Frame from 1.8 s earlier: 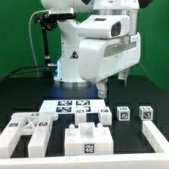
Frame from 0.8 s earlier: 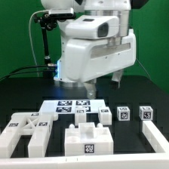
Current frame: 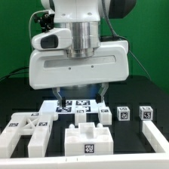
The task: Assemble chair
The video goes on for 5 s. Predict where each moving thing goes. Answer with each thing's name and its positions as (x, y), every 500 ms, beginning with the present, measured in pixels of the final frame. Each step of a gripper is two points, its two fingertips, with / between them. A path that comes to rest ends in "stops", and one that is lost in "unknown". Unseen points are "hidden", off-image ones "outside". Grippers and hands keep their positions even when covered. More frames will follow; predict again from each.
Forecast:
white chair seat: (89, 141) (89, 141) (89, 141) (96, 142) (99, 142) (106, 143) (126, 145) (135, 147) stops
gripper: (65, 106)/(95, 103) (59, 122)/(90, 120) (62, 140)/(92, 138) (71, 140)/(82, 139) (76, 139)/(77, 139) (79, 140)/(80, 140) (107, 143)/(109, 143) (109, 148)/(110, 147) (106, 148)/(113, 148) (94, 149)/(125, 147) (94, 149)/(125, 147)

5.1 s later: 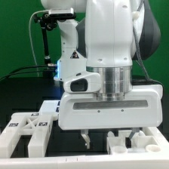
white chair leg: hidden (105, 115) (105, 115) (105, 115) (105, 115) (105, 115) (105, 115) (105, 115) (106, 114) (109, 107) (116, 96)
gripper: (94, 149)/(125, 147) (100, 120)/(131, 118) (101, 112)/(131, 110) (96, 109)/(123, 108) (96, 107)/(122, 108) (96, 110)/(121, 111) (96, 113)/(120, 115) (99, 115)/(117, 116) (103, 115)/(113, 116) (104, 111)/(115, 111) (108, 97)/(120, 96)

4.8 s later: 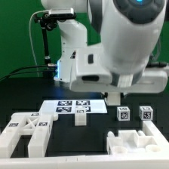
white chair leg: (112, 97) (121, 94) (130, 91) (141, 99) (147, 106) (154, 119) (155, 128) (156, 130) (155, 131) stops
gripper: (107, 96)/(119, 96) (111, 97)/(124, 96) (124, 85)/(137, 84) (138, 90)/(152, 88) (138, 93)/(153, 92) (146, 109)/(161, 107) (148, 115)/(162, 113) (147, 119)/(161, 118) (147, 120)/(161, 118) (138, 121)/outside (139, 121)/outside

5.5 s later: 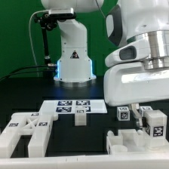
gripper: (146, 126)/outside (139, 125)/outside (148, 123)/(164, 123) (146, 123)/(162, 125) (148, 120)/(157, 126) (141, 121)/(167, 128) (137, 123)/outside (139, 125)/outside (148, 124)/(164, 125) (149, 124)/(159, 128) (150, 121)/(160, 130)

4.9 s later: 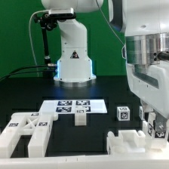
white chair leg: (157, 133) (157, 133) (158, 133) (155, 134) (152, 134) (153, 134) (155, 135) (155, 135) (155, 135) stops
gripper: (152, 123)/(158, 128) (144, 125)/outside (144, 120)/outside (134, 125)/outside (144, 124)/(160, 125) (149, 124)/(160, 128) (151, 122)/(165, 130) (143, 125)/outside (140, 129)/outside (146, 129)/outside (150, 128)/(163, 131)

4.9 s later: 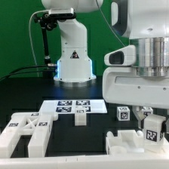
gripper: (148, 128)/(163, 131) (153, 128)/(160, 133) (141, 129)/outside (136, 131)/outside (138, 131)/outside (146, 130)/(162, 131) (150, 128)/(158, 132) (150, 127)/(159, 133) (141, 127)/outside (139, 130)/outside (148, 130)/(164, 131)

